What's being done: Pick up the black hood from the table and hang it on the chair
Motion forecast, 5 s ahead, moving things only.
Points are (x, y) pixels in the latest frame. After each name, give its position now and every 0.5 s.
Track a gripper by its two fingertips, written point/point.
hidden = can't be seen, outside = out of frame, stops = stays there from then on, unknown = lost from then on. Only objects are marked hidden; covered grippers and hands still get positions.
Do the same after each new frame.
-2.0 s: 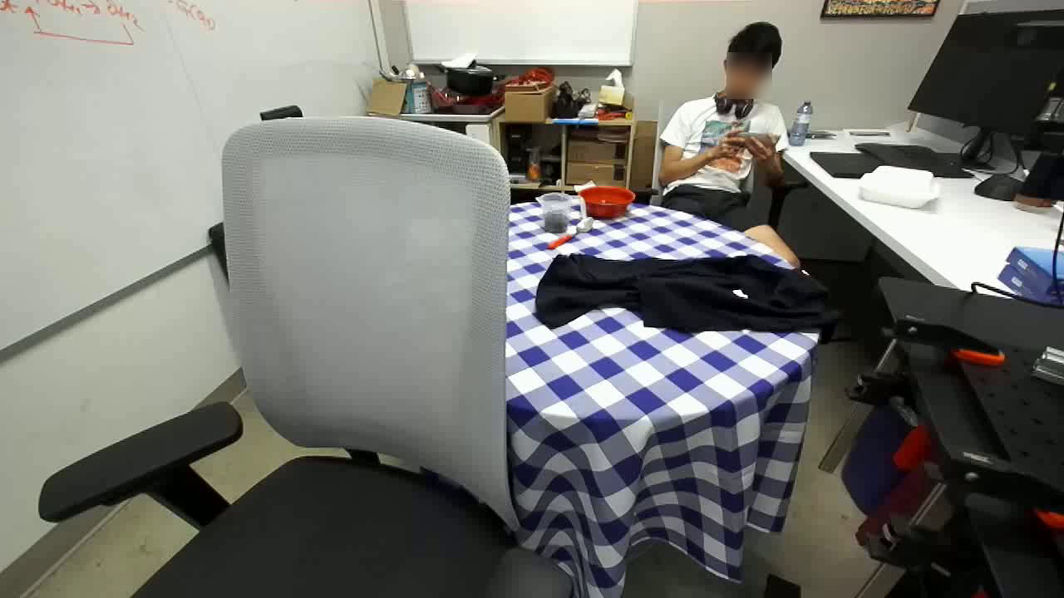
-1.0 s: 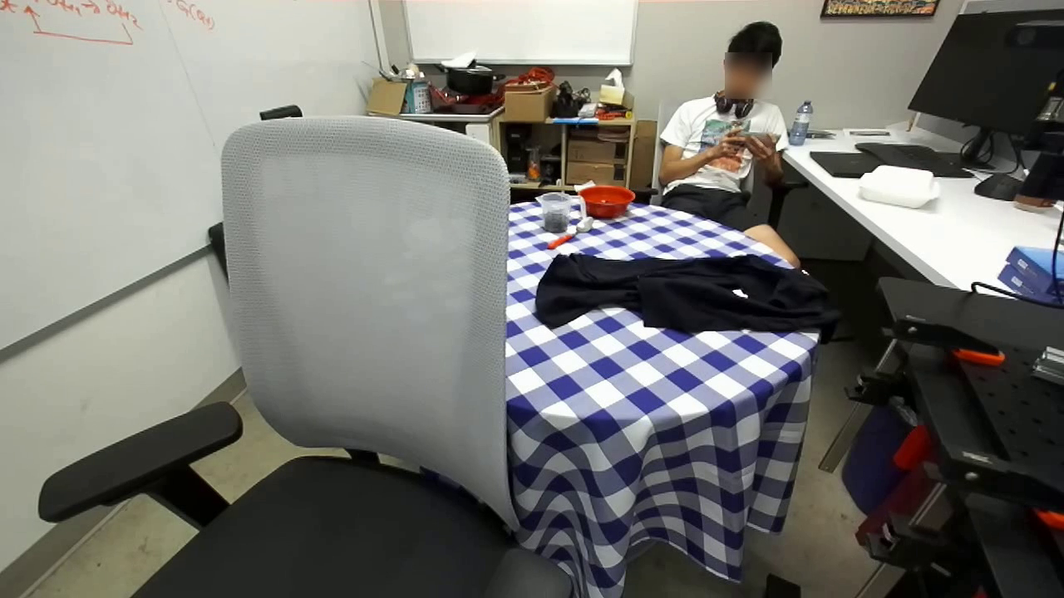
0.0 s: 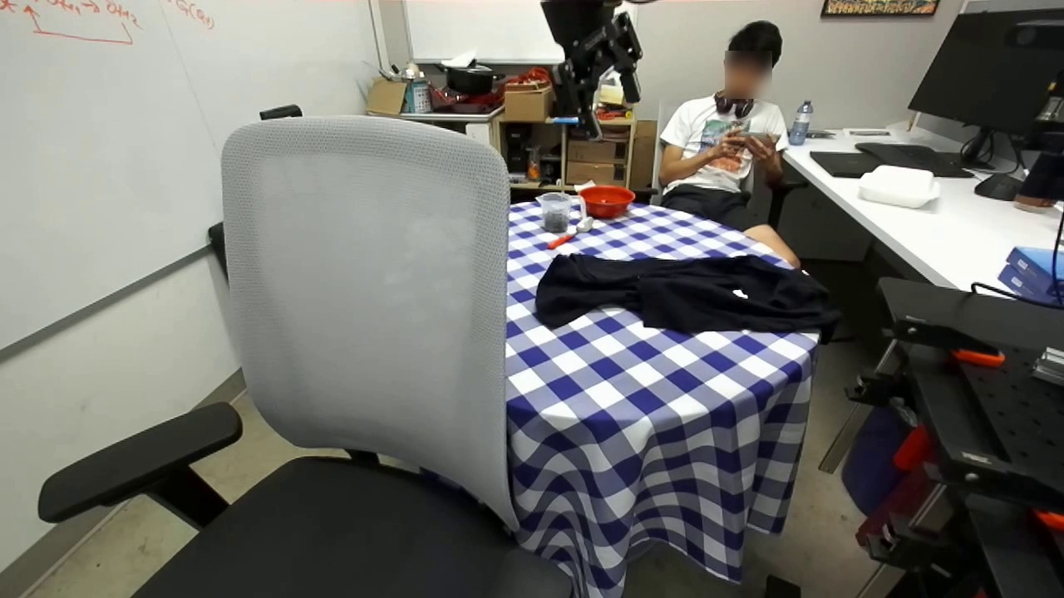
gripper: (636, 102)/(601, 138) (620, 125)/(585, 160) (614, 132)/(579, 166) (620, 160)/(580, 191) (622, 193)/(579, 220) (613, 209)/(573, 234) (609, 211)/(570, 234) (614, 211)/(575, 233) (580, 220)/(536, 235) (577, 234)/(534, 247) (593, 270)/(555, 288)

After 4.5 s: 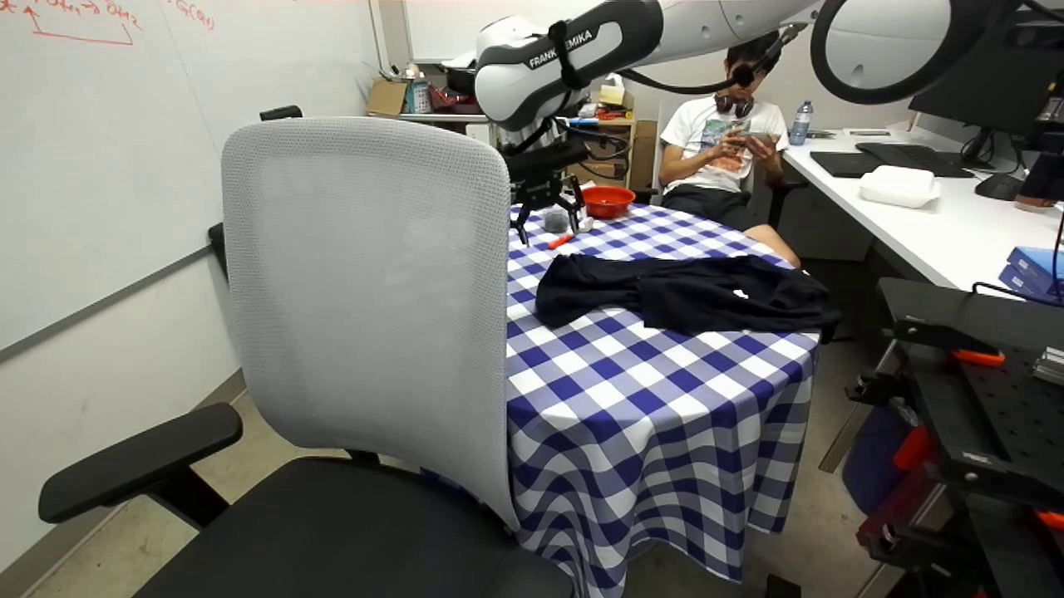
black hoodie: (685, 294) (685, 294) (685, 294) (687, 294) (687, 294) (687, 294) (687, 294) (687, 294) (687, 294) (680, 286) (618, 257)
gripper: (577, 232)/(533, 245) (592, 268)/(553, 286) (610, 284)/(574, 304) (606, 289)/(582, 305) (597, 284)/(594, 287) (598, 276)/(590, 288) (603, 270)/(587, 297) (606, 281)/(593, 305) (602, 286)/(598, 293) (583, 238)/(582, 239) (541, 135)/(540, 135)

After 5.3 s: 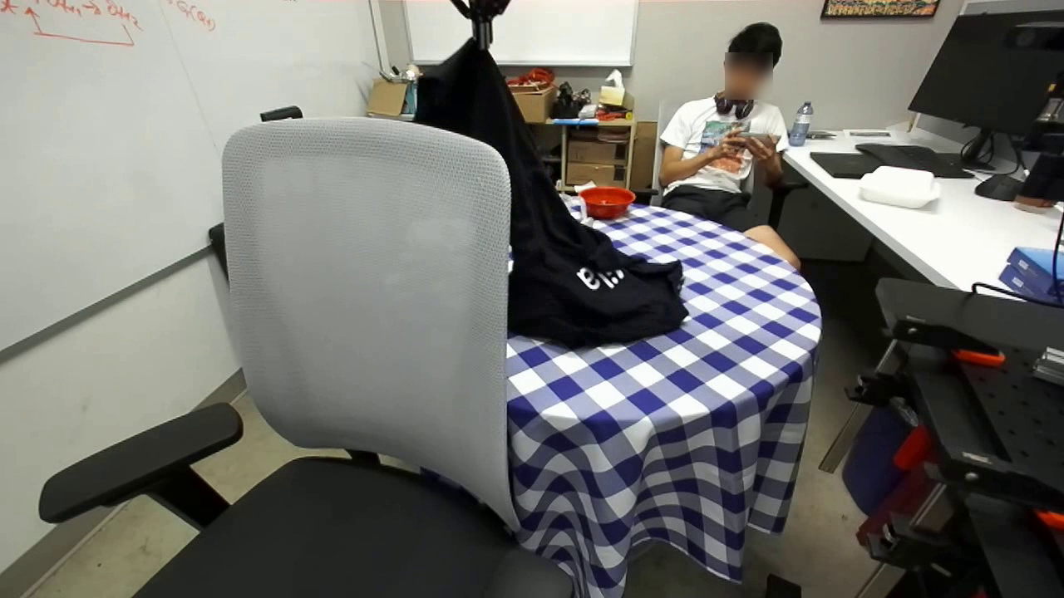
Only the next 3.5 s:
black hoodie: (535, 229) (451, 182) (395, 153) (351, 136) (346, 170) (341, 204) (351, 224) (351, 224)
gripper: (487, 48)/(486, 48) outside outside outside (221, 20)/(219, 21) (268, 152)/(265, 159) (275, 157)/(278, 213) (330, 46)/(320, 114)

